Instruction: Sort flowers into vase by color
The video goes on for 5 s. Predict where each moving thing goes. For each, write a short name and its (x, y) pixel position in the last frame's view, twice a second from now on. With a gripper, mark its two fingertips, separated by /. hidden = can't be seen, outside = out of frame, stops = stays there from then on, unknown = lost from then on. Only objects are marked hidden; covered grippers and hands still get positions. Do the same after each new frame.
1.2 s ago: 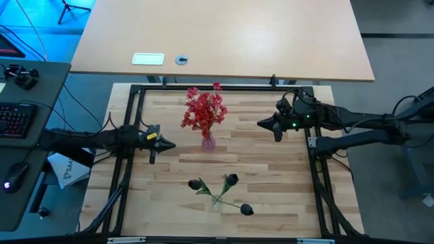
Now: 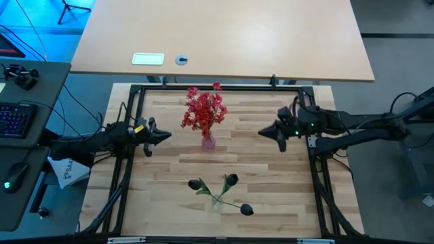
robot's left gripper: (171, 135)/(171, 135) (171, 135)/(171, 135) (171, 135)/(171, 135) (171, 135)/(171, 135) (171, 135)/(171, 135) (171, 139)/(171, 139) (171, 143)/(171, 143) (170, 148)/(170, 148) stops
robot's right gripper: (258, 132)/(258, 132) (279, 142)/(279, 142) (279, 153)/(279, 153) (275, 156)/(275, 156) stops

